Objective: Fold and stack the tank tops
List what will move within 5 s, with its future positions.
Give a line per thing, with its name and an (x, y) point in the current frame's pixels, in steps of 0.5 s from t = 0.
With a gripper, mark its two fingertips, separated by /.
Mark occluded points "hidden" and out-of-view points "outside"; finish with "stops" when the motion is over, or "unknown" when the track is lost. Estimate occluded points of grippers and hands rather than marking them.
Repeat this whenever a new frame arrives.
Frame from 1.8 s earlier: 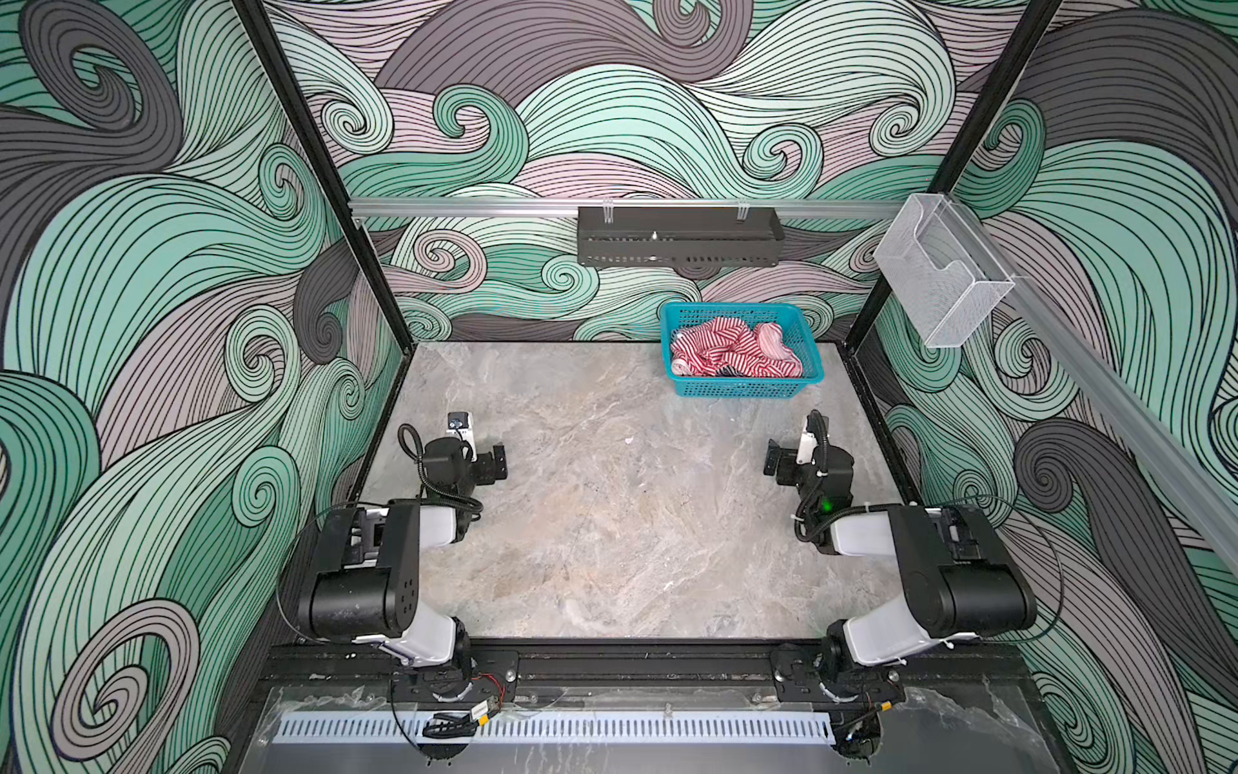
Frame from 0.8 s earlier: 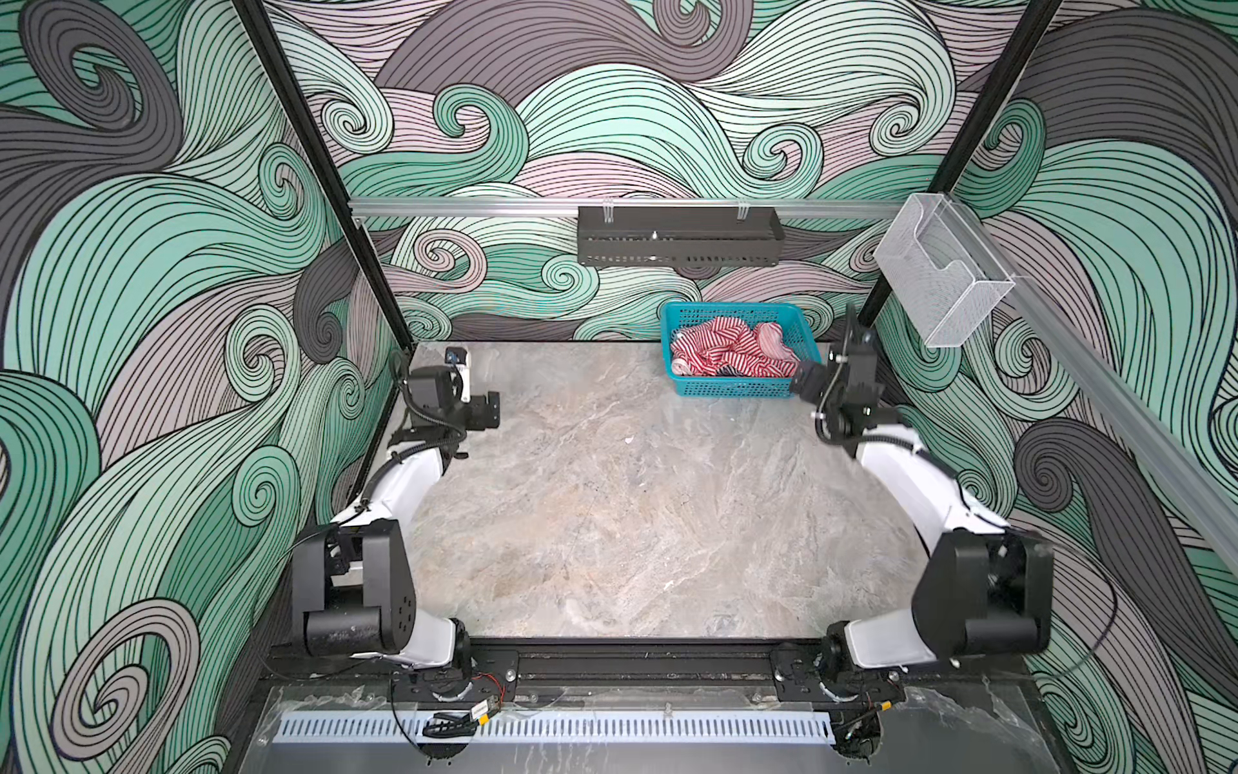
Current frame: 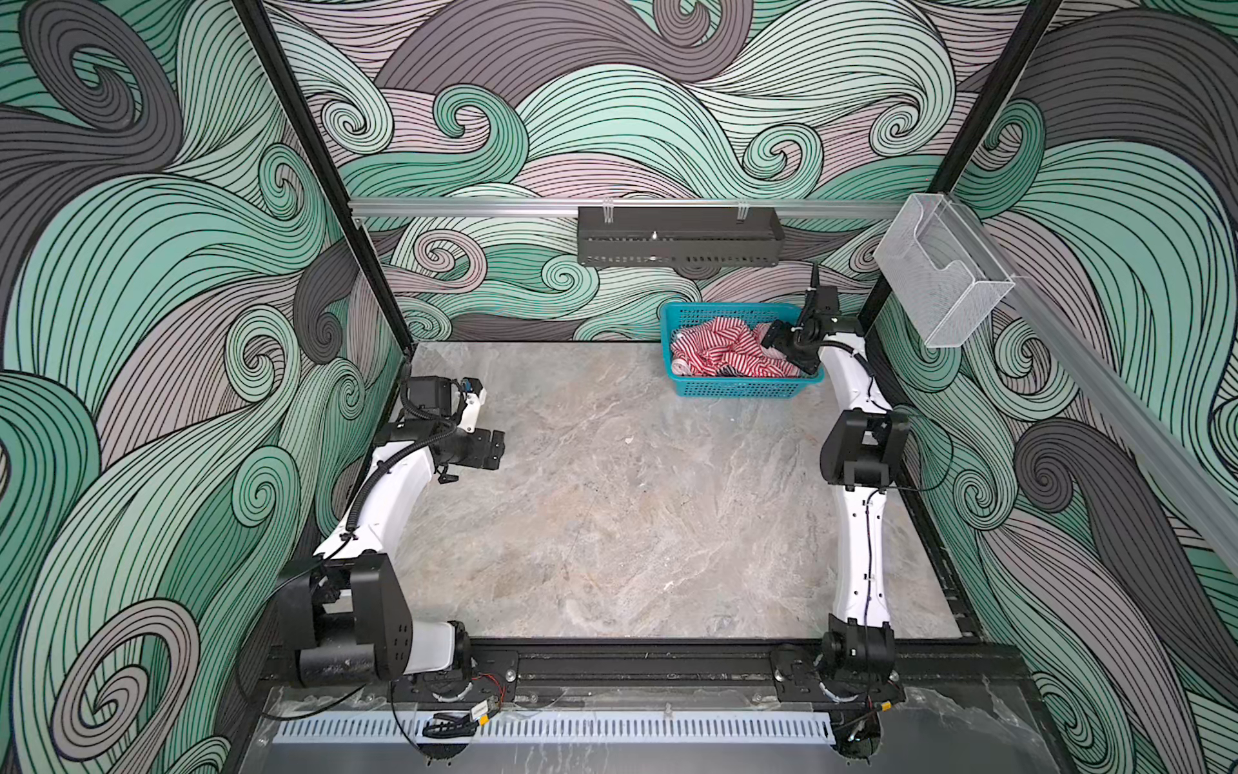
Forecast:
red and white striped tank top: (735, 348) (731, 348) (729, 350) (741, 335) (716, 310) (614, 366) (606, 414) (625, 465) (621, 468) (610, 457) (613, 458)
robot's left gripper: (460, 442)/(503, 449) (459, 447)/(502, 453) (459, 450)/(503, 454) (466, 448)/(508, 450) (467, 447)/(509, 449) (446, 431)/(492, 434) (458, 431)/(503, 439) (531, 440)/(566, 458) (523, 423)/(557, 440) (509, 386)/(541, 405) (489, 414)/(527, 432)
robot's right gripper: (764, 341)/(795, 360) (753, 356)/(772, 368) (761, 354)/(761, 354) (768, 281)/(769, 282) (722, 229)/(723, 230) (597, 258)/(597, 258) (650, 371)/(651, 371) (665, 466)/(673, 467) (608, 491)/(638, 495) (623, 448)/(657, 448) (610, 380)/(633, 383)

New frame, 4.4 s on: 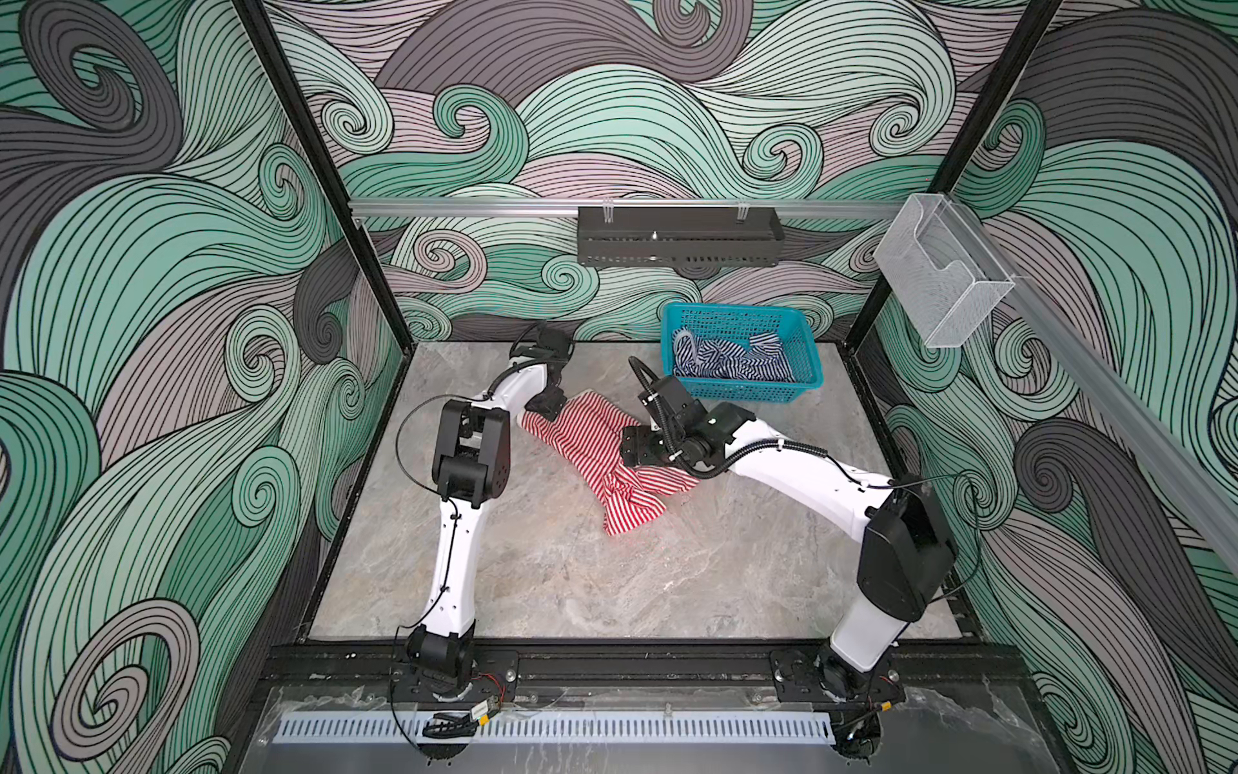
red and white striped tank top: (609, 457) (613, 458) (616, 459) (617, 458) (609, 451) (595, 439) (579, 437) (586, 466) stops
teal plastic basket: (741, 352) (751, 350) (764, 349) (781, 350) stops
navy and white striped tank top: (735, 358) (744, 356) (756, 355) (770, 356) stops
robot's left gripper: (512, 391)/(543, 411) (488, 405)/(526, 422) (515, 456)/(549, 476) (564, 474)/(592, 497) (594, 507)/(615, 526) (545, 479)/(546, 480) (489, 461)/(503, 471) (499, 508)/(519, 524) (508, 546)/(525, 560) (514, 550)/(530, 565) (519, 556)/(522, 559)
robot's right gripper: (623, 452)/(662, 452) (608, 389)/(629, 391) (659, 379)/(681, 384) (641, 420)/(674, 423) (669, 470)/(698, 476) (673, 468)/(673, 468) (659, 488)/(659, 488) (672, 507)/(693, 505) (672, 516)/(688, 520) stops

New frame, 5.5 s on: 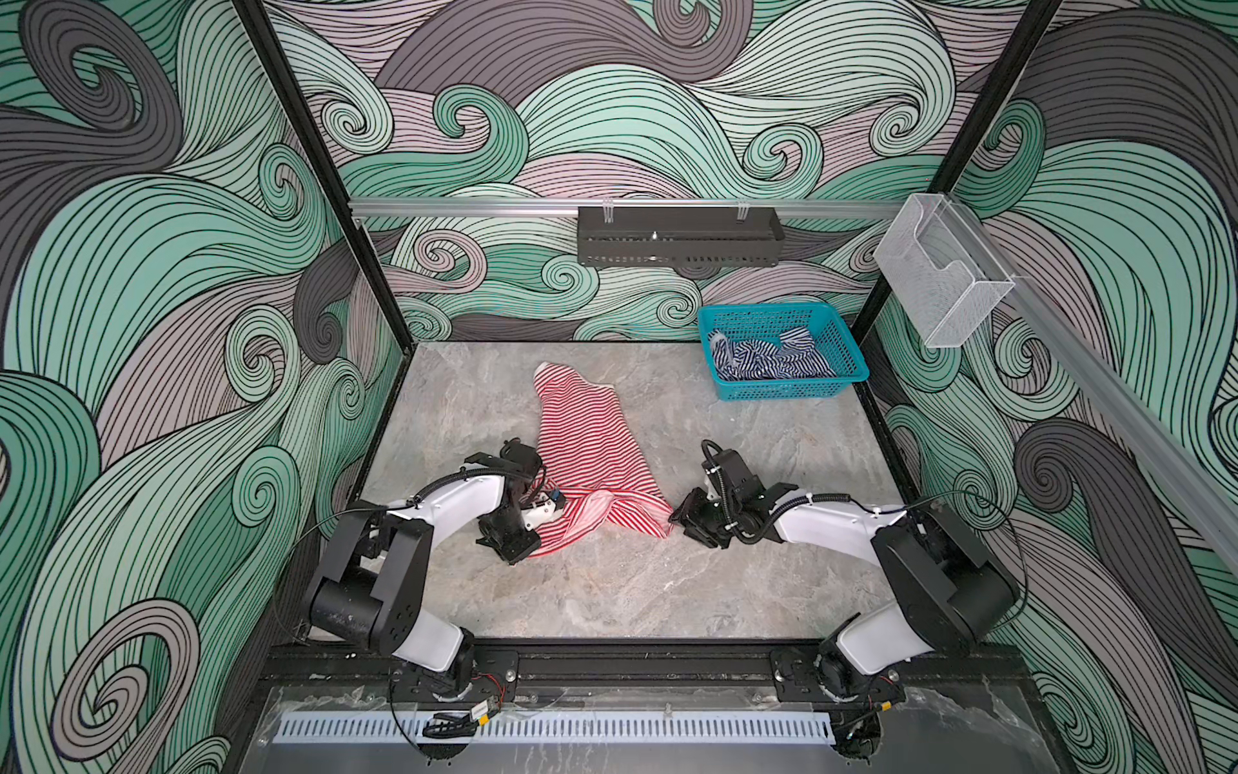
red and white striped tank top: (588, 466) (589, 466) (590, 466) (590, 466) (588, 460) (585, 430) (572, 420) (573, 436) (587, 408) (584, 316) (590, 416)
robot's left gripper: (517, 558)/(518, 559) (515, 563)/(516, 564) (516, 562)/(517, 563) (517, 563)/(517, 563) (513, 559)/(514, 560) (508, 459)/(509, 460) (454, 350)/(456, 351) (410, 330)/(412, 331) (491, 294)/(492, 295) (468, 306)/(469, 306) (506, 479)/(506, 479)
robot's right gripper: (670, 520)/(683, 532) (677, 514)/(685, 529) (669, 506)/(675, 523) (675, 512)/(678, 526) (669, 510)/(669, 511) (660, 408)/(660, 408) (685, 360)/(685, 360) (740, 310)/(740, 310) (682, 289)/(683, 289) (700, 298)/(700, 298) (691, 472)/(691, 473)

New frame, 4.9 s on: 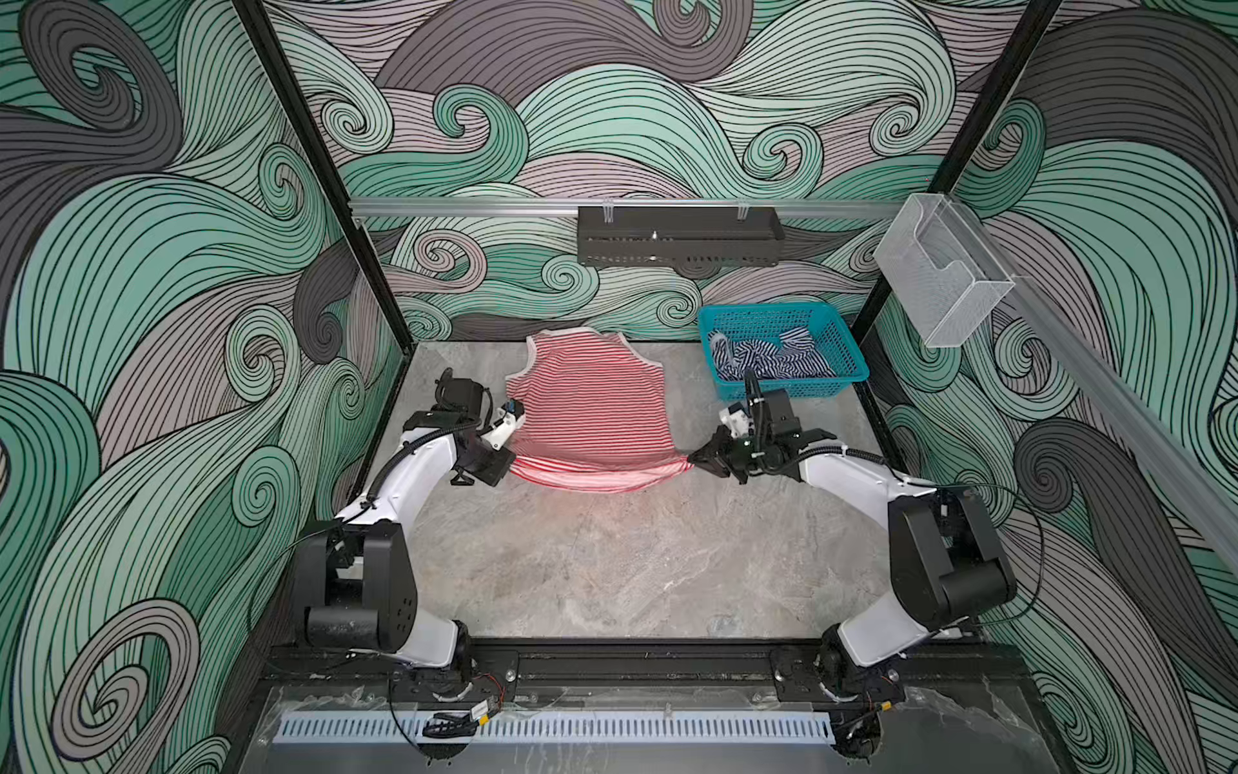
red and white striped tank top: (590, 412) (592, 432) (593, 452) (594, 461) (594, 461) (592, 464) (588, 471) (586, 474) (585, 473) (592, 453) (597, 435)
robot's left gripper: (502, 466)/(503, 467) (507, 525)/(510, 528) (483, 550)/(490, 563) (501, 462)/(511, 472) (512, 424)/(521, 432) (494, 446)/(502, 456) (483, 459)/(494, 470) (507, 405)/(519, 414) (506, 420)/(516, 428) (494, 462)/(505, 471) (500, 489)/(512, 498)
robot's right gripper: (689, 458)/(689, 458) (696, 494)/(696, 494) (705, 509)/(719, 518) (669, 518)/(671, 519) (669, 523)/(675, 525) (689, 495)/(700, 499) (681, 454)/(696, 457) (629, 507)/(650, 506) (646, 522)/(668, 522) (673, 464)/(693, 467) (674, 429)/(693, 431)

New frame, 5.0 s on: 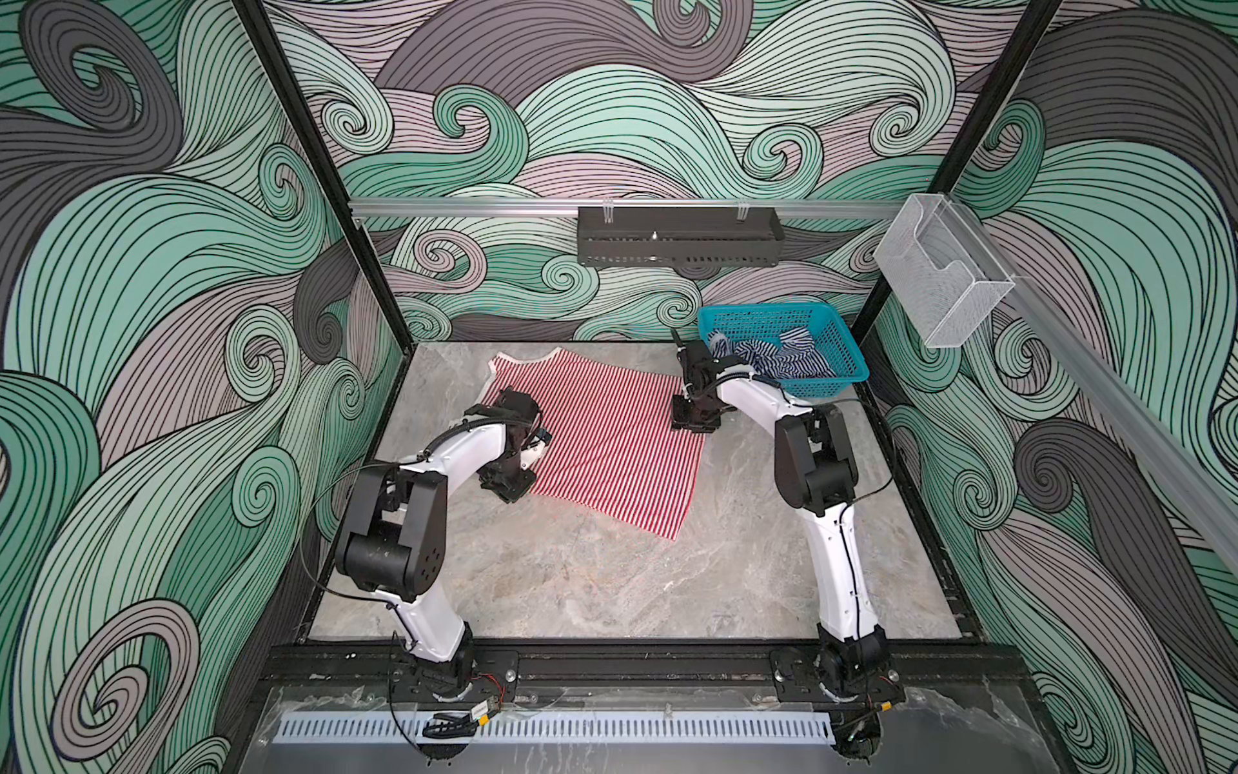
robot's left gripper: (500, 489)/(511, 498) (502, 428)/(513, 437) (488, 446)/(498, 455) (478, 495)/(489, 504) (481, 485)/(498, 499) (492, 493)/(512, 510) (506, 515)/(517, 526) (508, 515)/(518, 525) (507, 518)/(518, 529) (504, 524)/(516, 537) (508, 526)/(522, 545)
robot's right gripper: (673, 428)/(692, 430) (644, 468)/(665, 469) (632, 505)/(652, 506) (660, 505)/(680, 505) (666, 501)/(699, 502) (698, 534)/(722, 541) (708, 538)/(727, 548) (711, 534)/(724, 541) (707, 531)/(719, 537) (711, 535)/(712, 535) (705, 527)/(706, 527)

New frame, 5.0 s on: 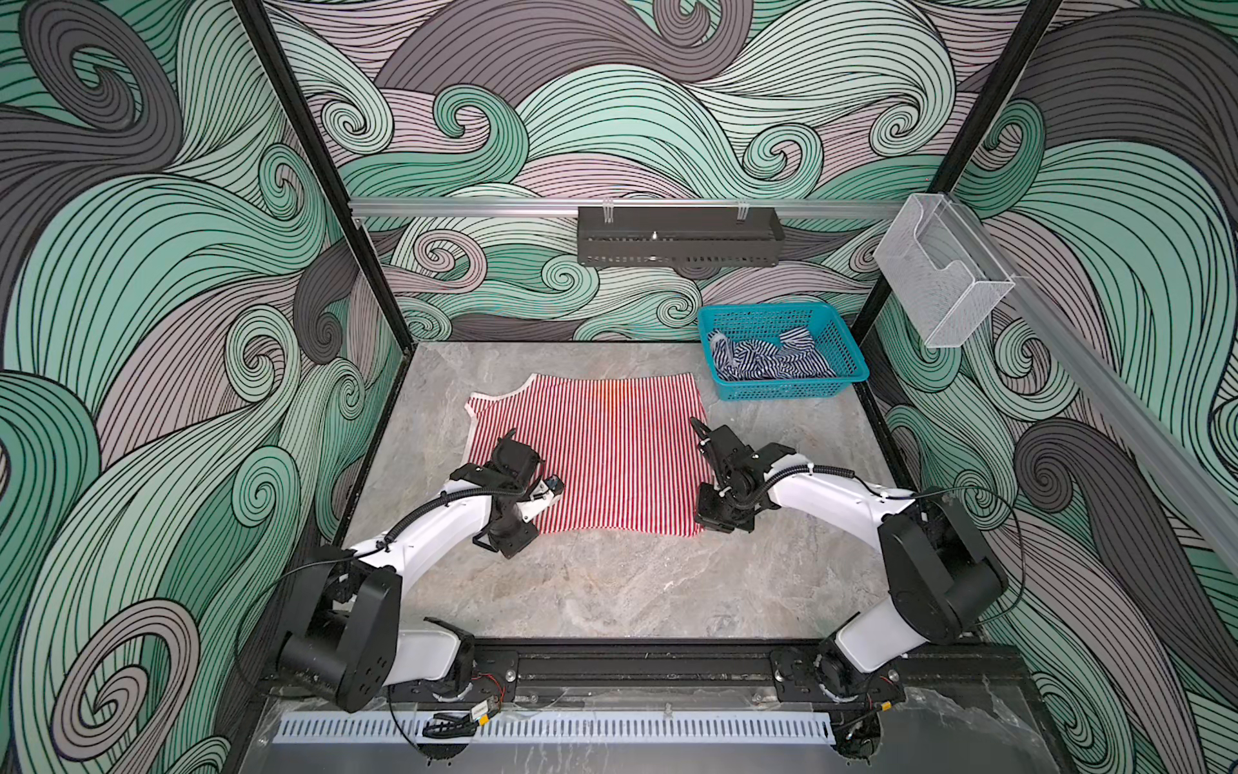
red and white striped tank top: (598, 453) (598, 453) (594, 456) (589, 472) (584, 484) stops
robot's left gripper: (508, 526)/(522, 546) (512, 519)/(525, 539) (517, 536)/(521, 542) (520, 554)/(522, 558) (511, 565)/(513, 571) (516, 511)/(518, 517) (519, 490)/(522, 496) (515, 478)/(522, 493) (482, 514)/(493, 533) (456, 532)/(467, 549) (450, 527)/(460, 544)
robot's right gripper: (705, 526)/(705, 527) (705, 523)/(705, 523) (706, 520)/(707, 520) (712, 523)/(712, 523) (716, 508)/(716, 508) (711, 481)/(711, 481) (709, 474)/(710, 474) (699, 467)/(721, 472) (688, 493)/(695, 494) (694, 514)/(708, 516) (700, 536)/(715, 537)

